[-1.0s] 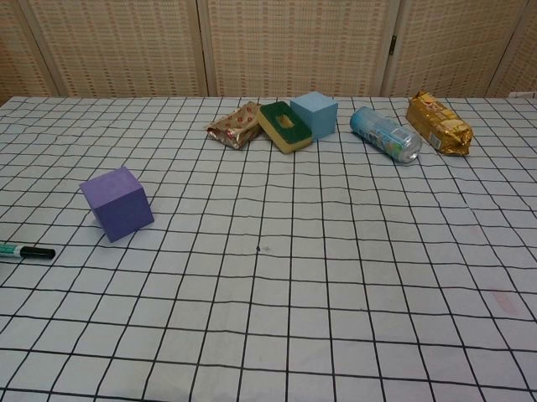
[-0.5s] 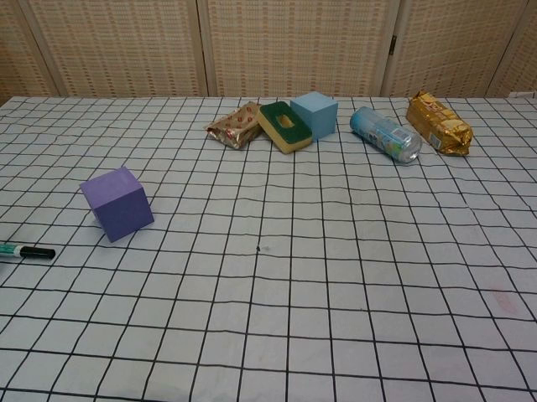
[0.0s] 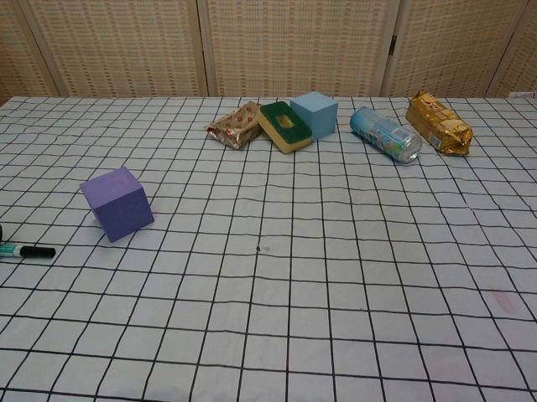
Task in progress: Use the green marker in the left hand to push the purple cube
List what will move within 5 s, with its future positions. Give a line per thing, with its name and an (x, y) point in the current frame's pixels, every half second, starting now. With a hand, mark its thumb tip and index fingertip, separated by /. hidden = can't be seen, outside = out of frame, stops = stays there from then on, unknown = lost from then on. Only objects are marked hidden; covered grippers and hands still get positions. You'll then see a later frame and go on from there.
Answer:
green marker with black cap: (4, 250) (0, 254) (0, 231) (0, 207) (17, 186) (54, 183) (85, 189) (104, 210) (101, 221) (36, 246) (47, 243)
purple cube: (117, 203) (117, 203) (117, 203) (117, 203) (117, 203) (124, 207) (139, 217) (155, 246) (167, 260) stops
left robot hand: outside outside outside outside outside (34, 190)/(46, 181) (65, 195)/(77, 185) (82, 215)/(96, 205) (77, 225)/(92, 215) (6, 252)/(22, 240) (17, 252)/(30, 240)

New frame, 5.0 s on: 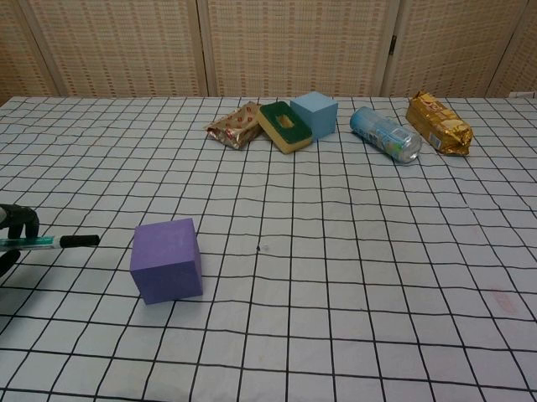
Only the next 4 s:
green marker with black cap: (47, 243) (85, 249) (149, 241) (208, 255) (254, 278) (204, 267) (81, 267) (57, 255) (55, 245)
purple cube: (167, 260) (167, 260) (225, 264) (277, 291) (321, 327) (326, 329) stops
left robot hand: (17, 252)/(30, 240) (57, 258)/(71, 245) (126, 250)/(138, 238) (177, 261)/(190, 250) (216, 280)/(228, 268) (170, 270)/(183, 258) (53, 277)/(72, 259) (23, 277)/(67, 234) outside

